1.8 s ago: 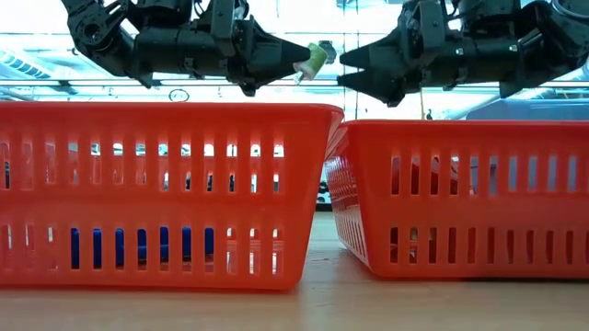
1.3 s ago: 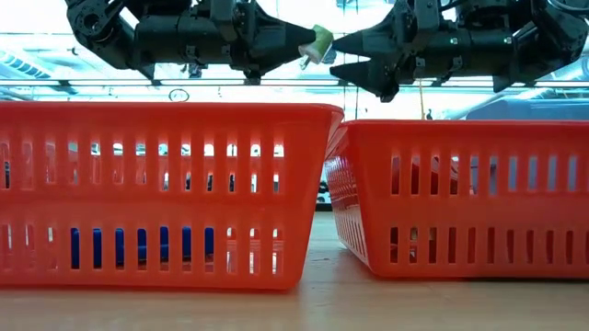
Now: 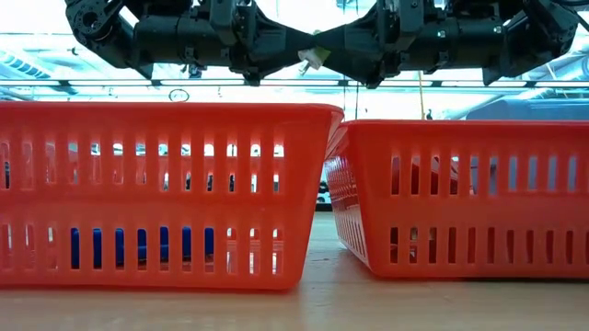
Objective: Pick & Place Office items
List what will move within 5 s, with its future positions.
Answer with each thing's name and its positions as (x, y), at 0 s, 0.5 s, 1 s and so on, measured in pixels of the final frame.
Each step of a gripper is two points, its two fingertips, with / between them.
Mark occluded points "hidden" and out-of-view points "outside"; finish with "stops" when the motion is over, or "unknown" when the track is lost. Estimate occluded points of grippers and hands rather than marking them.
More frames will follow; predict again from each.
clear tape dispenser with green roll: (315, 52) (314, 55) (314, 57) (319, 54) (361, 26) (451, 21) (503, 71) (533, 95) (530, 86) (520, 58) (522, 69)
robot's left gripper: (314, 48)/(314, 40) (314, 52)/(314, 43) (314, 53)/(314, 43) (309, 43)/(309, 26) (263, 40)/(260, 26) (255, 50)/(254, 39) stops
robot's right gripper: (313, 48)/(315, 63) (316, 54)/(317, 63) (317, 56)/(317, 64) (319, 58)/(319, 66) (359, 13)/(351, 28) (472, 2)/(447, 28) (512, 71)/(480, 91) (550, 101)/(510, 120) (541, 105)/(497, 127) (525, 44)/(476, 76) (503, 92)/(460, 114)

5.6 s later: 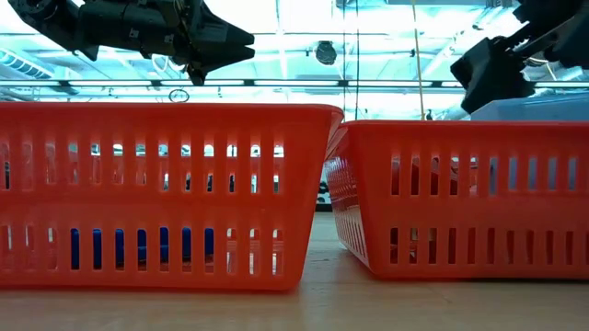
black box: hidden hidden hidden hidden hidden hidden hidden hidden hidden (235, 40) (195, 3)
robot's left gripper: (255, 50)/(255, 38) (258, 64)/(258, 46) (280, 106)/(285, 87) (276, 156)/(281, 154) (267, 201)/(270, 202) (265, 221)/(265, 224) (266, 222)/(267, 224) (268, 210)/(270, 209) (288, 119)/(286, 110) (246, 59)/(233, 38) outside
robot's right gripper: (534, 76)/(461, 117) (478, 1)/(433, 43) outside/(442, 23) (483, 3)/(461, 28) (484, 17)/(462, 41) (484, 19)/(462, 43) (484, 19)/(462, 43) (484, 16)/(462, 40) (490, 27)/(468, 50) stops

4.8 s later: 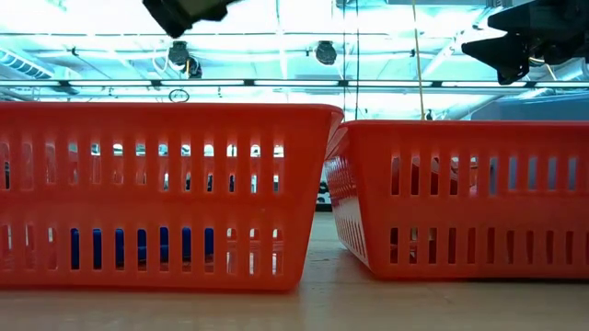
black box: (195, 3) hidden (197, 63) (209, 202) (191, 245) stops
robot's left gripper: (223, 16)/outside outside (213, 97)/(178, 60) (214, 187)/(176, 158) (216, 180)/(199, 165) (264, 66)/(254, 38) outside (302, 25)/(306, 18) (287, 128)/(305, 117) (283, 185)/(309, 178) (285, 197)/(314, 190)
robot's right gripper: (490, 28)/(468, 52) (490, 27)/(468, 52) (490, 28)/(468, 52) (490, 28)/(468, 52) (490, 28)/(468, 52) (490, 29)/(468, 53) (491, 28)/(468, 53) (495, 29)/(472, 51) (493, 46)/(475, 65) stops

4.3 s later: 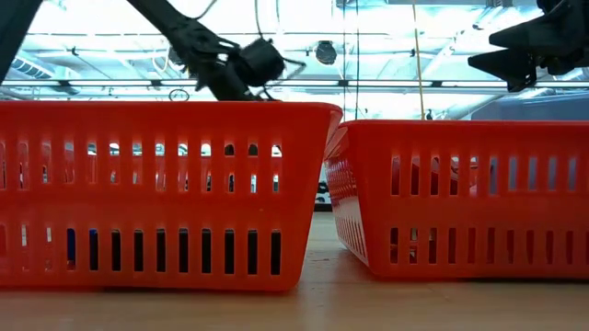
robot's left gripper: (278, 175)/(302, 165) (291, 195)/(320, 186) (284, 197)/(312, 192) (283, 201)/(308, 202) (275, 212)/(300, 208) (246, 213)/(275, 213) (260, 214)/(293, 211) (270, 212)/(305, 205) (292, 207)/(325, 197) (288, 204)/(321, 197) (290, 220)/(324, 215)

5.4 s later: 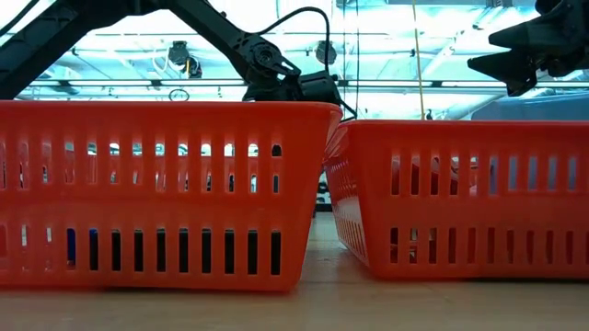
dark blue box: (297, 213) (302, 212) hidden hidden hidden (229, 86) (169, 15) (153, 62) (188, 179) (195, 202) (195, 202)
robot's left gripper: (291, 221)/(311, 219) (286, 220)/(301, 224) (291, 222)/(301, 224) (309, 148)/(316, 146) (295, 98)/(301, 92) (244, 96)/(243, 83) (196, 13)/outside (178, 78)/(133, 32) (218, 123)/(189, 87) (182, 2)/outside outside

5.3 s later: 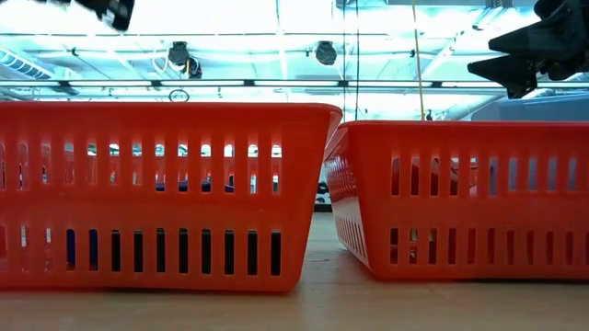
robot's left gripper: outside (118, 22)/(103, 10) (139, 63)/(128, 53) (139, 71)/(128, 62) stops
robot's right gripper: (493, 51)/(475, 71) (492, 40)/(474, 56) (492, 39)/(474, 53) (498, 42)/(479, 56) (534, 25)/(494, 45) (482, 56)/(465, 69) (467, 87)/(453, 98) (464, 112)/(451, 119) (464, 115)/(451, 121) stops

